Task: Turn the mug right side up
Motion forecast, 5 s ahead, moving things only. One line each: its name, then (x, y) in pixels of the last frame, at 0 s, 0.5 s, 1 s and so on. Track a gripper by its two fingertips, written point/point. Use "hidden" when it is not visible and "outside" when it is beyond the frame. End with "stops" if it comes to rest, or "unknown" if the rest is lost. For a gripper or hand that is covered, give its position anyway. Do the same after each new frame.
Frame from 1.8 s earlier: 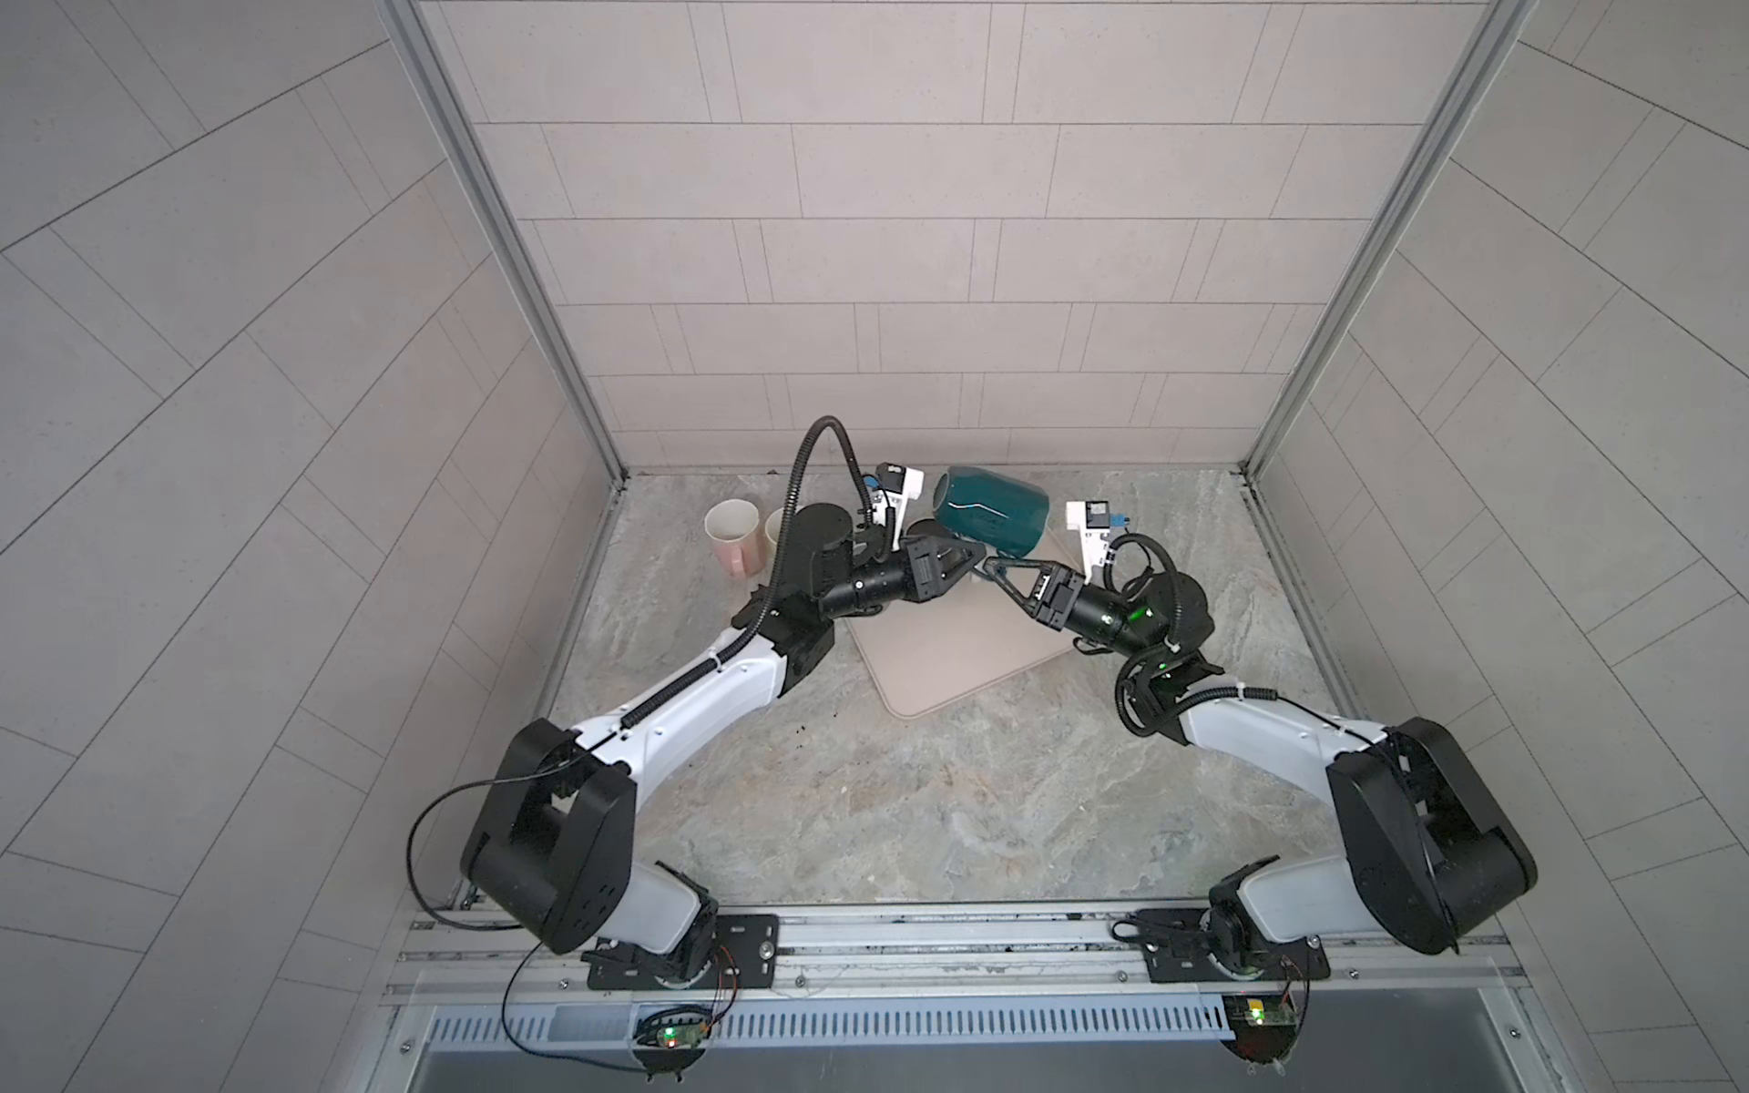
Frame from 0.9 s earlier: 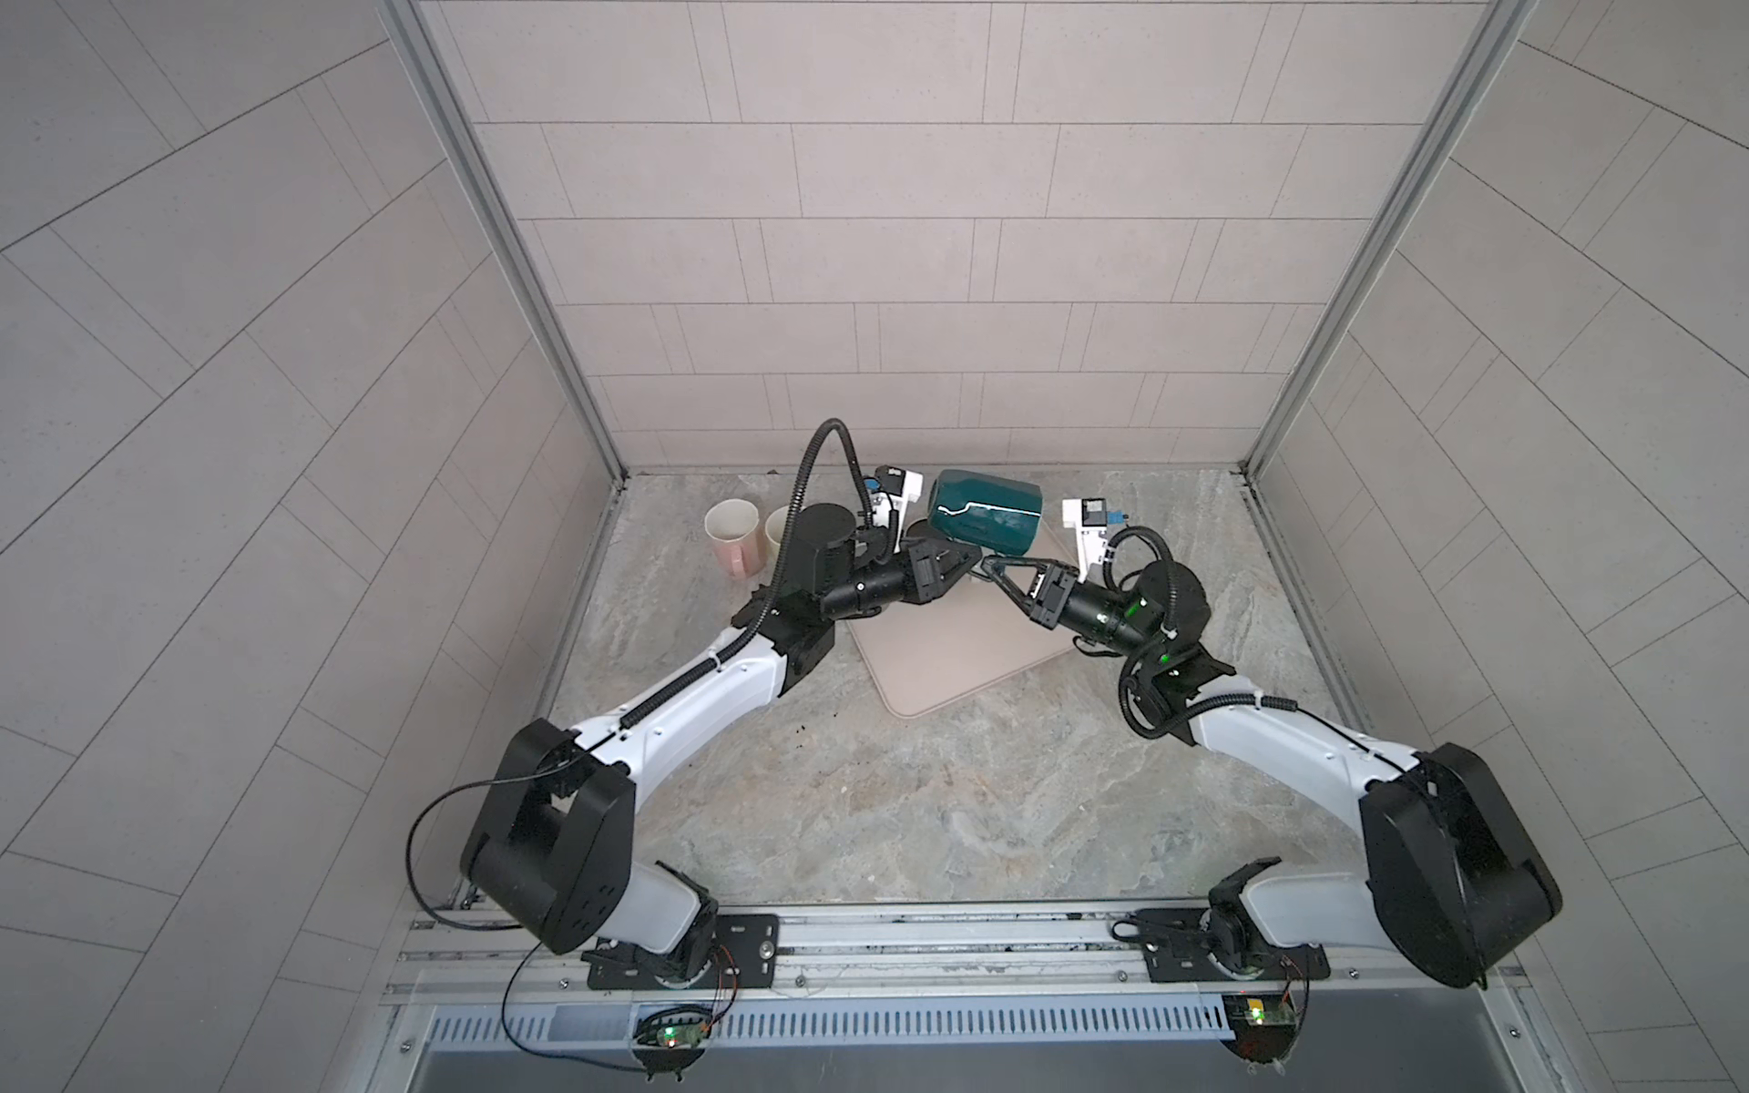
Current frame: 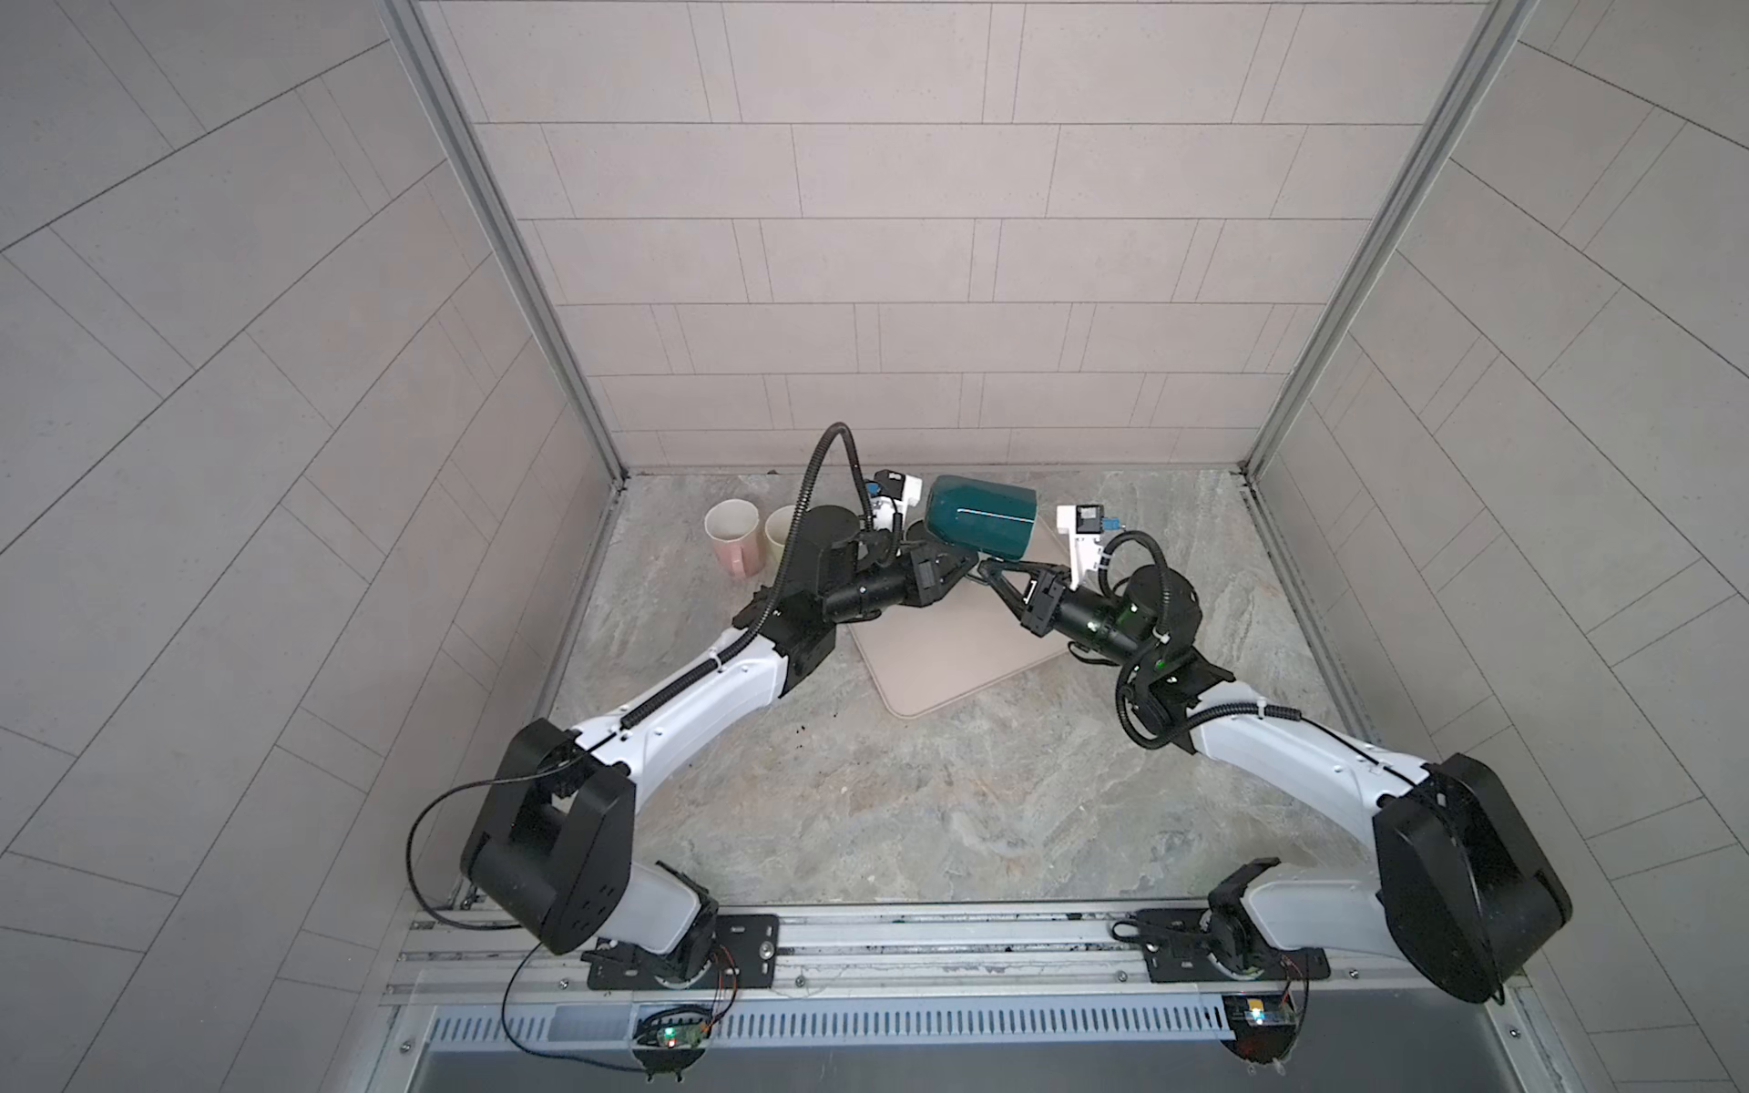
teal mug: (981, 519) (970, 514) (954, 516) (949, 518) (944, 519) (943, 521) (959, 527) (978, 556) (984, 596) (1029, 575) (1092, 545)
left gripper: (976, 560)/(970, 552) (965, 557)/(959, 549) (965, 568)/(946, 546) (963, 572)/(939, 548) (961, 574)/(933, 551) (959, 575)/(932, 552) (972, 580)/(944, 555) stops
right gripper: (970, 571)/(978, 560) (965, 563)/(970, 555) (959, 563)/(965, 555) (958, 563)/(963, 555) (957, 564)/(962, 556) (957, 567)/(962, 557) (972, 567)/(978, 556) (994, 578)/(999, 567) (1002, 598)/(1008, 587) (1048, 580)/(1055, 569) (1105, 557)/(1115, 549)

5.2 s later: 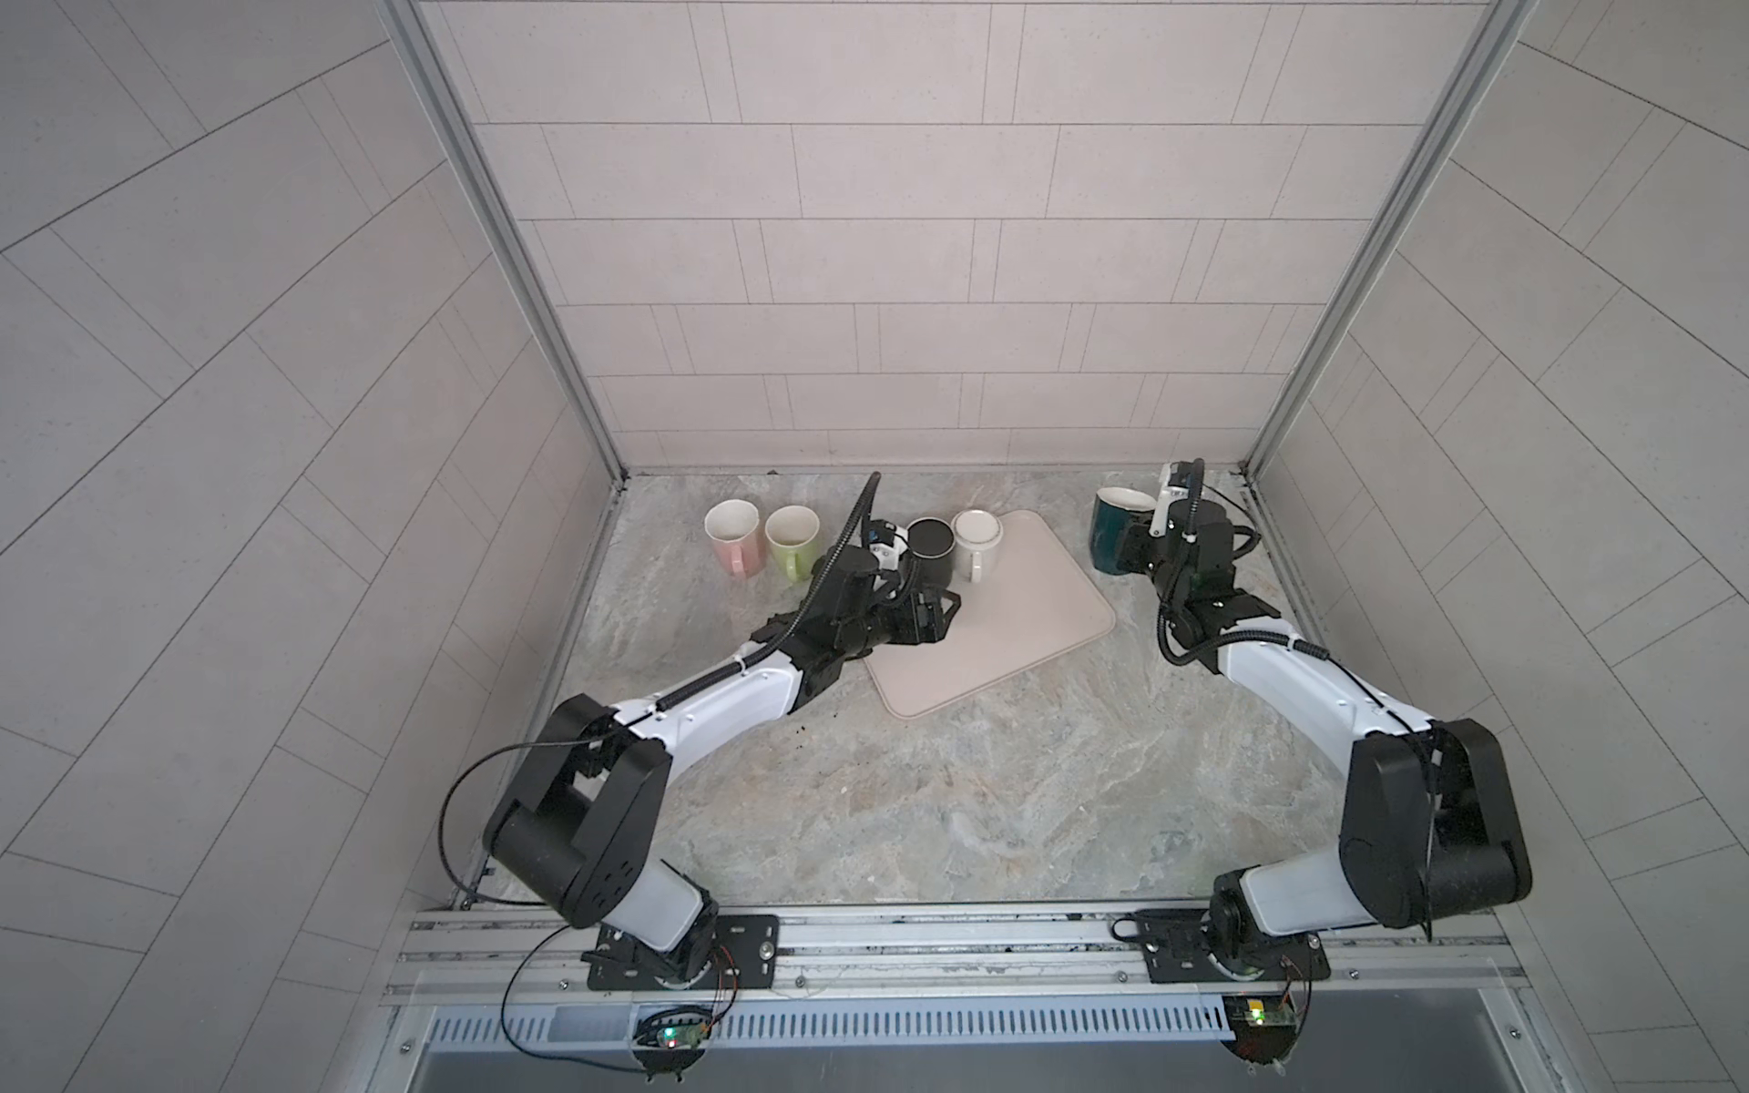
teal mug: (1123, 533) (1131, 560) (1138, 557) (1141, 557) (1143, 557) (1145, 557) (1150, 555) (1153, 552) (1153, 552) hidden (1153, 552)
left gripper: (962, 598)/(929, 577) (946, 601)/(910, 582) (941, 600)/(905, 581) (934, 597)/(897, 578) (929, 596)/(891, 577) (929, 596)/(891, 577) (929, 598)/(891, 579) (928, 600)/(892, 584) (916, 615)/(879, 598) (906, 642)/(868, 626) (902, 649)/(864, 633)
right gripper: (1131, 549)/(1142, 544) (1140, 577)/(1150, 571) (1142, 577)/(1153, 574) (1142, 578)/(1153, 575) (1142, 579)/(1153, 577) (1142, 579)/(1153, 577) (1122, 566)/(1183, 572) (1101, 554)/(1197, 562) (1081, 544)/(1173, 549) (1038, 540)/(1111, 542) (977, 559)/(1032, 559)

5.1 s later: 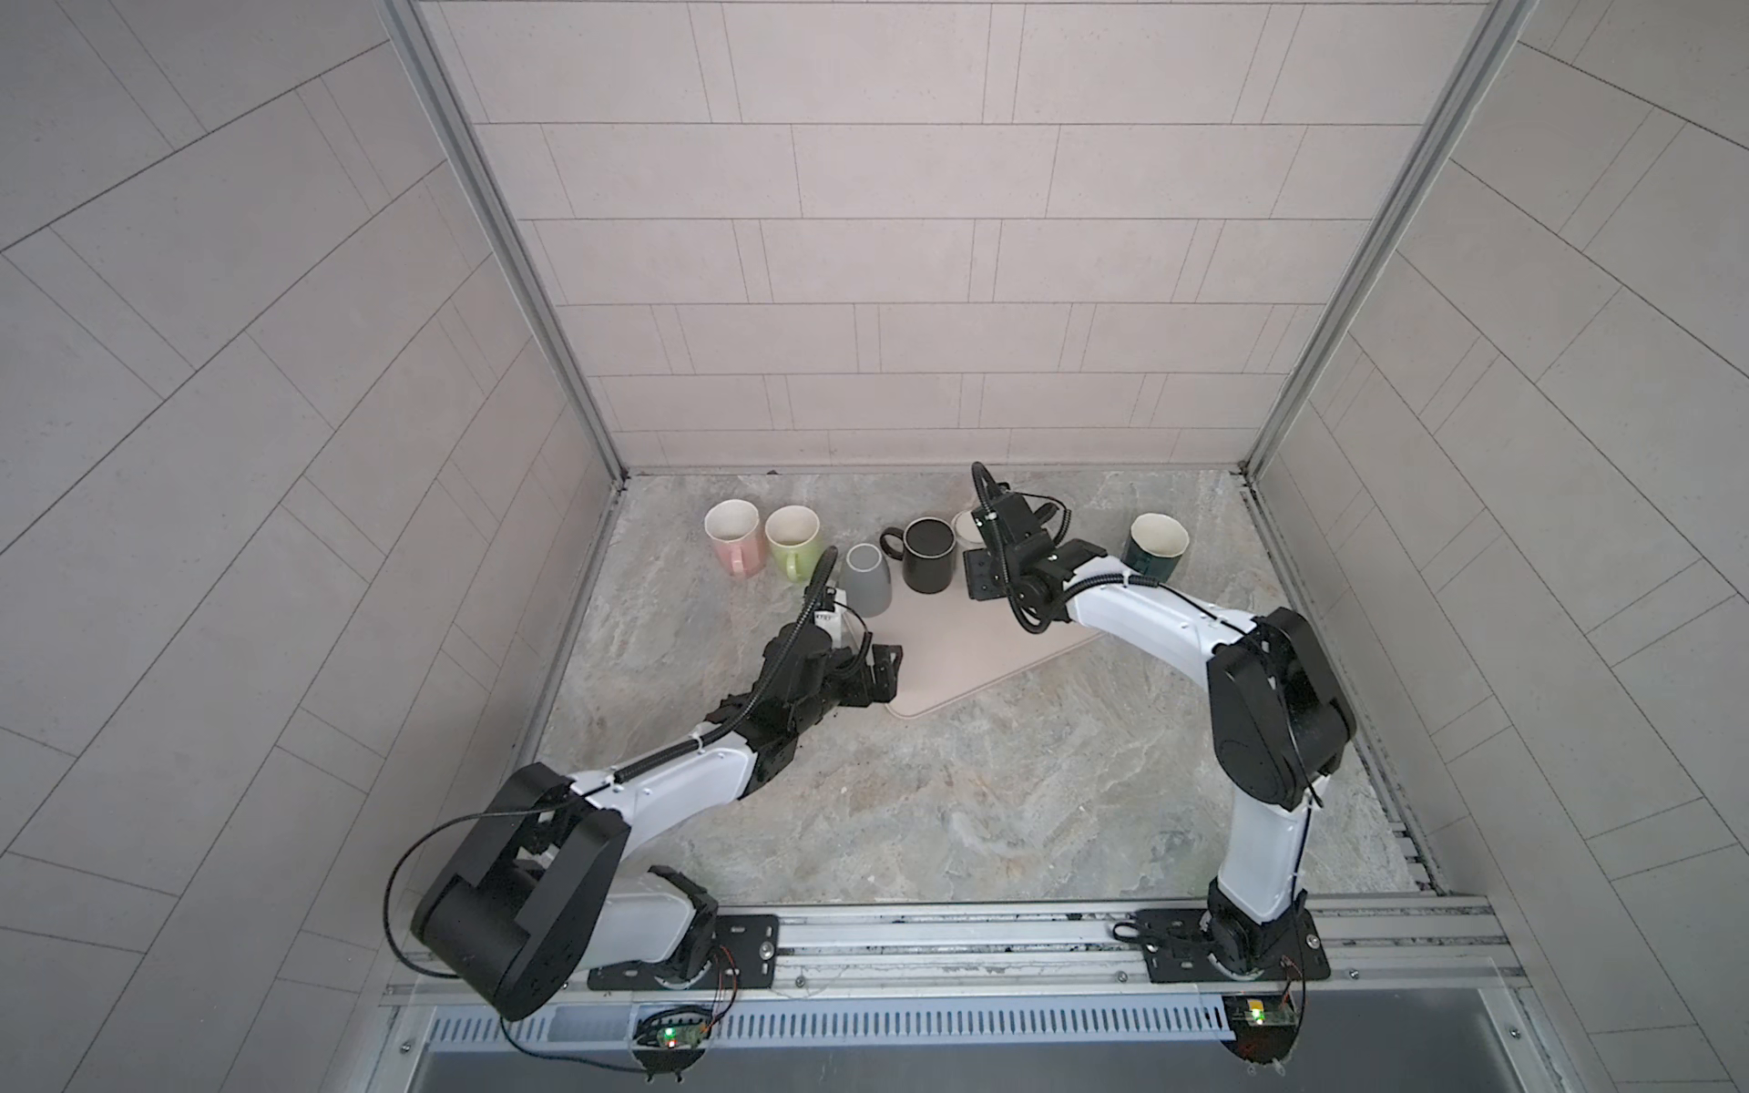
white mug with red interior: (976, 544) (976, 544) (976, 544) (976, 544) (978, 545) (986, 558) (992, 586) (986, 597) (995, 564) (995, 544) (995, 528)
left gripper: (902, 650)/(864, 634) (902, 650)/(864, 634) (903, 650)/(865, 634) (905, 650)/(866, 634) (905, 650)/(866, 634) (906, 653)/(868, 636) (915, 659)/(876, 639) (941, 654)/(897, 630) (965, 612)/(926, 596) (969, 586)/(939, 576) (979, 577)/(952, 569)
right gripper: (965, 563)/(1017, 563) (957, 557)/(1006, 557) (963, 565)/(998, 565) (970, 568)/(990, 568) (975, 568)/(988, 568) (984, 579)/(995, 577) (993, 607)/(1003, 601) (989, 625)/(997, 616) (997, 595)/(1005, 587) (995, 578)/(1003, 573) (995, 564)/(1003, 559)

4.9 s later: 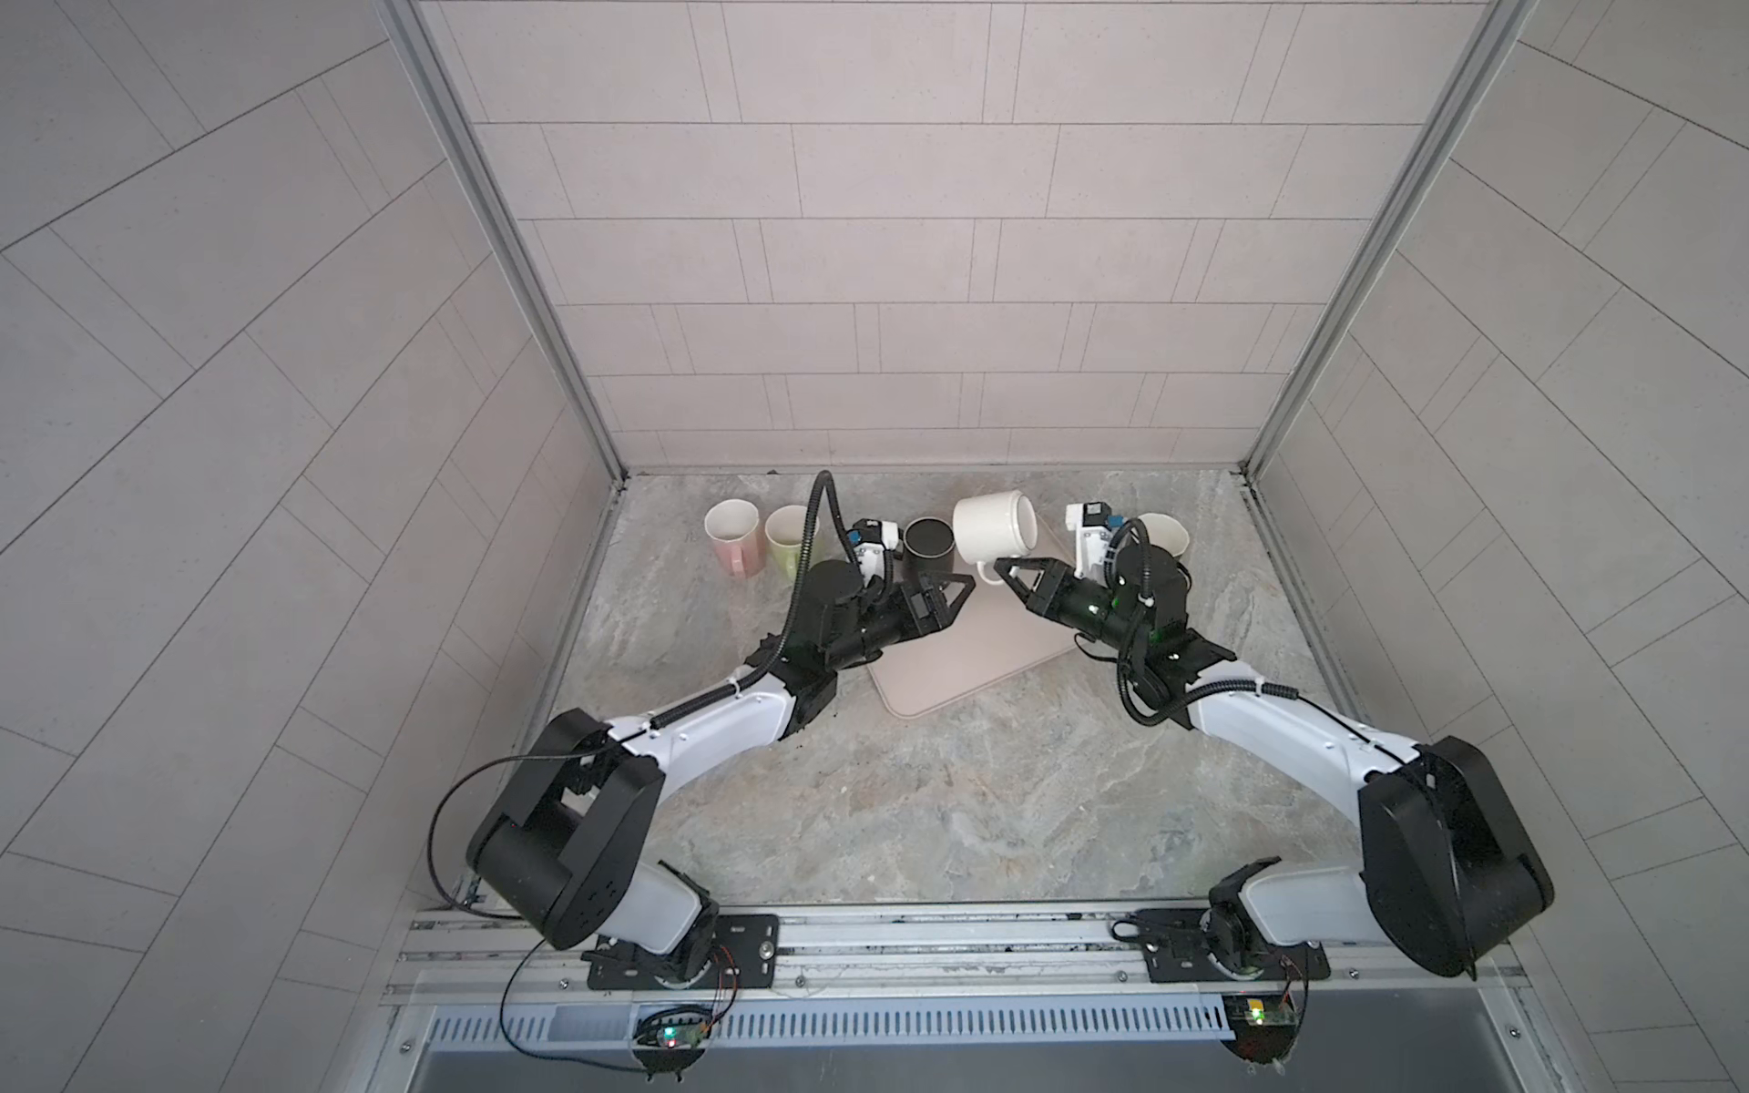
left gripper: (976, 579)/(948, 571) (992, 568)/(965, 560) (1002, 566)/(979, 551) (997, 561)/(981, 548) (991, 555)/(981, 546) (989, 549)/(981, 544) stops

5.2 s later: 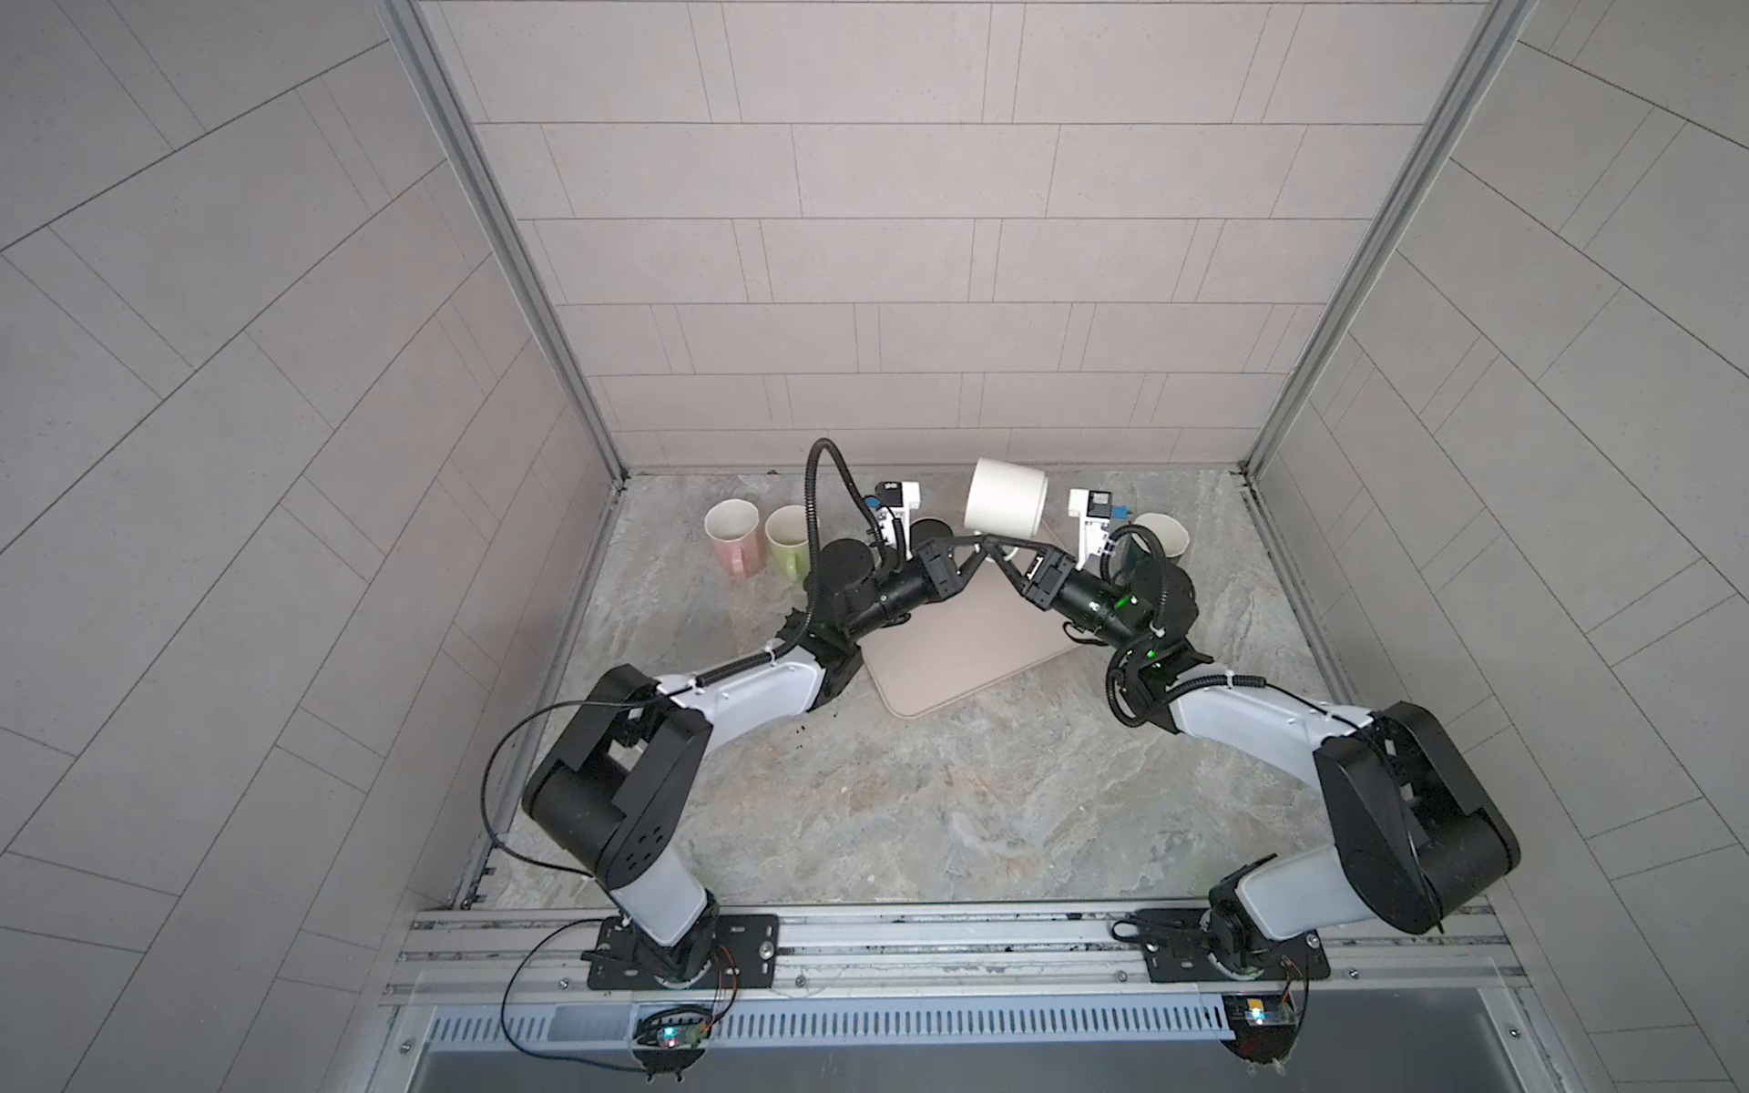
white mug with red interior: (1006, 503) (948, 508) (890, 513) (814, 514) (703, 508) (672, 511) hidden hidden hidden hidden hidden
left gripper: (992, 544)/(984, 536) (933, 545)/(924, 538) (875, 546)/(865, 539) (800, 544)/(788, 539) (700, 537)/(686, 534) (676, 539)/(663, 539) (681, 545)/(667, 545) stops
right gripper: (978, 549)/(997, 536) (996, 563)/(1021, 549) (1013, 577)/(1044, 563) (1030, 591)/(1066, 577) (1043, 606)/(1081, 592) (1053, 617)/(1094, 605) stops

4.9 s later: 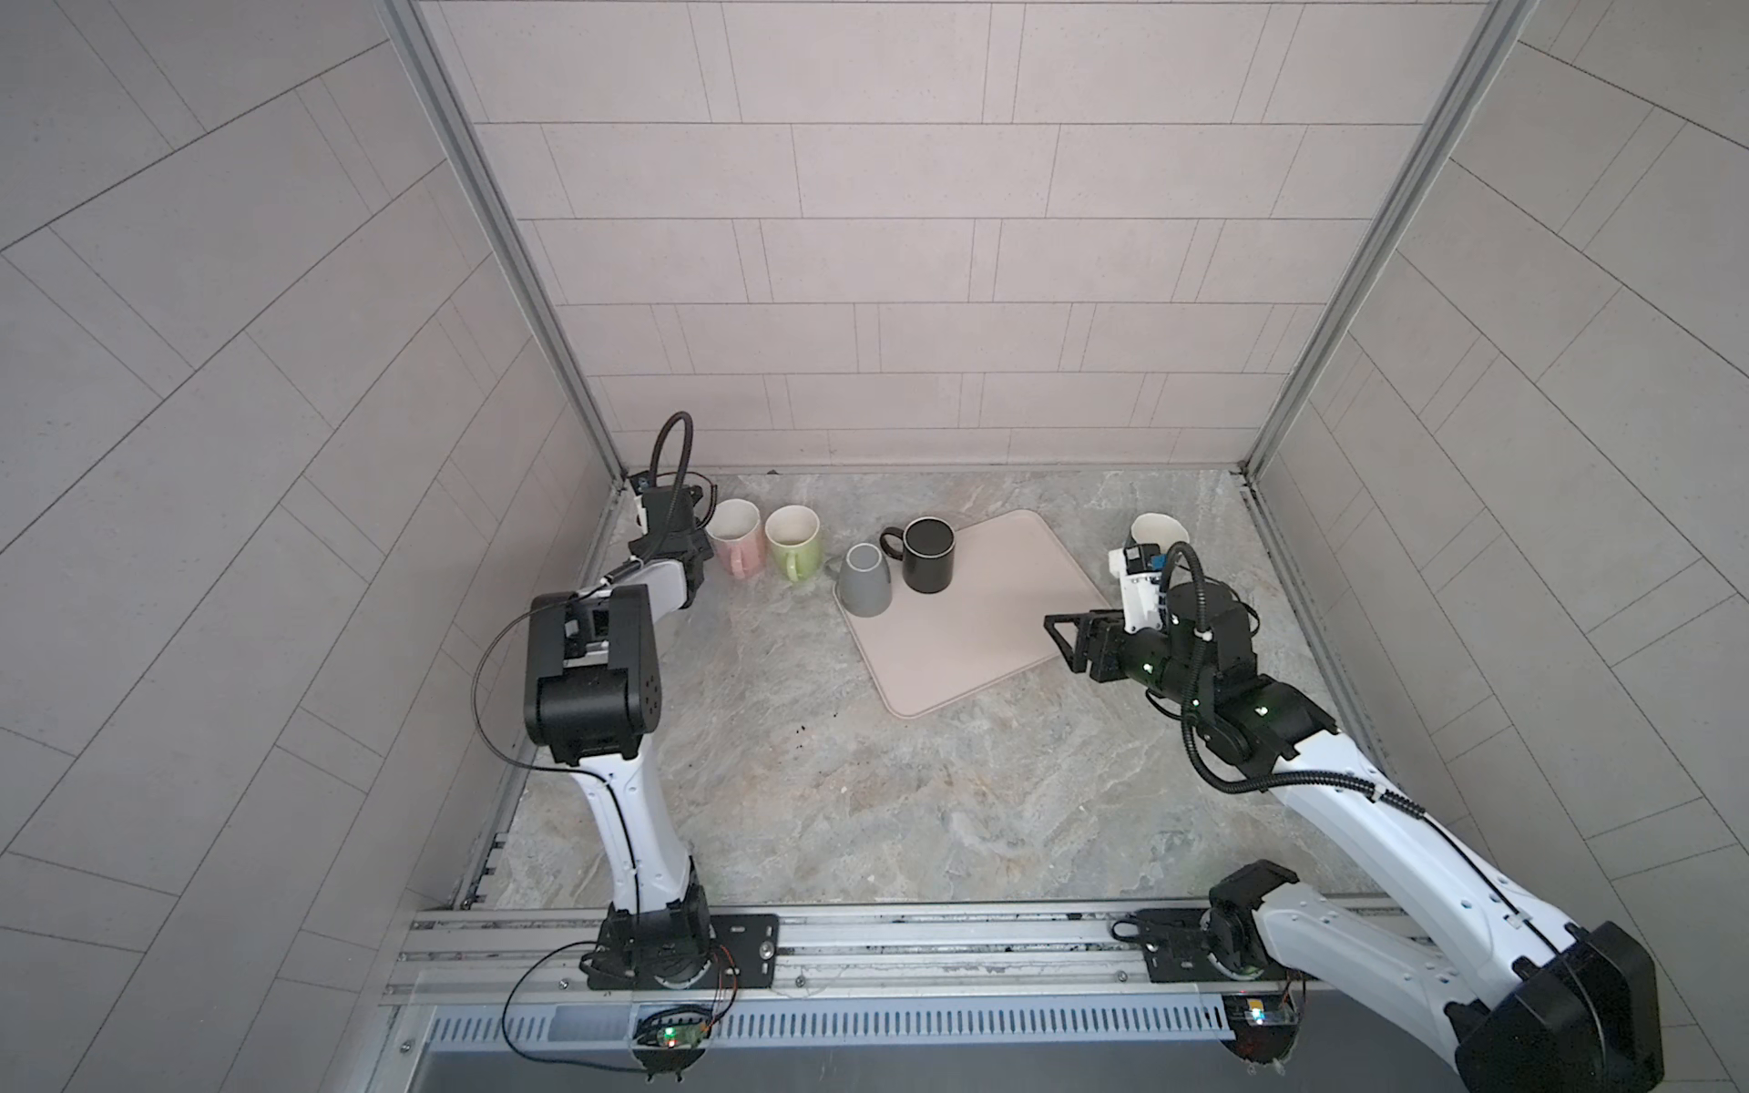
left gripper: (681, 552)/(667, 552) (700, 549)/(648, 552) (712, 546)/(650, 549) (758, 541)/(702, 538) (847, 543)/(808, 526) (865, 572)/(843, 542) (859, 586)/(842, 549) (854, 584)/(841, 555) (853, 581)/(846, 565) (856, 588)/(851, 577) (861, 601)/(855, 590)
right gripper: (1044, 620)/(1088, 609) (1044, 620)/(1088, 609) (1042, 617)/(1086, 607) (1039, 621)/(1083, 612) (1044, 645)/(1088, 635) (1069, 674)/(1116, 670) (1073, 685)/(1119, 681) stops

